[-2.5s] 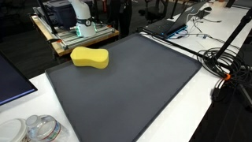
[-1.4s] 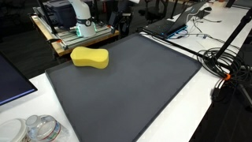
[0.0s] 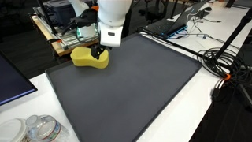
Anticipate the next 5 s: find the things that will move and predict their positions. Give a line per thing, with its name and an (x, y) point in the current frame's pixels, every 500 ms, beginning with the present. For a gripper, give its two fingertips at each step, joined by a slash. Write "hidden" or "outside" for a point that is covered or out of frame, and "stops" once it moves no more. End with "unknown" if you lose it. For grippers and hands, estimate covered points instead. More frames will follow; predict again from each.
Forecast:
gripper: (96, 58)/(109, 49) (84, 54)/(96, 43) (65, 56)/(78, 43) (54, 60)/(68, 47) (53, 55)/(66, 44) (53, 50)/(66, 40) (54, 47)/(69, 41) (58, 46)/(71, 40) (52, 39)/(68, 34) (48, 28)/(64, 27) (66, 24)/(76, 21)

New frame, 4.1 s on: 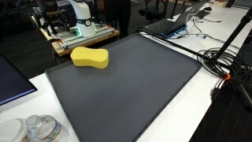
gripper: (50, 36)/(66, 32) (51, 27)/(66, 25) (74, 23)/(81, 20) (102, 19)/(102, 16) (120, 15)/(120, 13) (121, 16)/(125, 14) (117, 18)/(124, 17) (119, 20)/(128, 20) (116, 23)/(127, 24) (109, 31)/(122, 31) (97, 49)/(109, 46)

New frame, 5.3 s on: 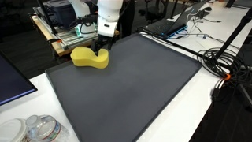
yellow sponge: (90, 58) (90, 58) (90, 58) (90, 57) (90, 55) (94, 45) (101, 32) (104, 25) (115, 16) (132, 4) (135, 1)
gripper: (97, 55)/(108, 50) (98, 60)/(109, 54) (98, 64)/(108, 58) (97, 64)/(105, 60) (100, 61)/(103, 60) (107, 49)/(108, 49) (115, 32)/(116, 31) (119, 25)/(119, 24) (129, 18)/(129, 18) outside/(147, 0) outside

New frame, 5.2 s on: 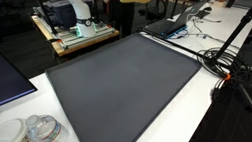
yellow sponge: (135, 0) (139, 14) (143, 28) (143, 36) (139, 36) stops
gripper: outside outside outside outside outside outside outside outside/(149, 1) (152, 2)/(146, 4) (153, 4)/(146, 6) (153, 6)/(146, 7)

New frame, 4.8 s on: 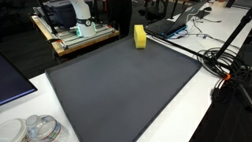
gripper: (153, 5)/(146, 6) (154, 7)/(147, 8) (155, 11)/(149, 11) (159, 12)/(154, 12) (165, 11)/(161, 9) (169, 12)/(167, 9) (168, 11)/(168, 9) (159, 16)/(161, 13) (154, 21)/(157, 16) (152, 25)/(155, 18) (142, 31)/(146, 22)

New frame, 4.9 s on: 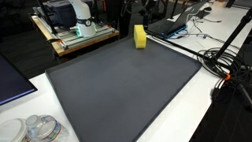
gripper: (146, 29)/(149, 20) (133, 34)/(137, 24) (126, 33)/(130, 24) (128, 29)/(132, 19) (129, 27)/(135, 18) (129, 23)/(135, 15) (130, 24)/(137, 16) (135, 28)/(143, 20) (135, 36)/(145, 28) (136, 41)/(145, 34) (141, 40)/(146, 37)

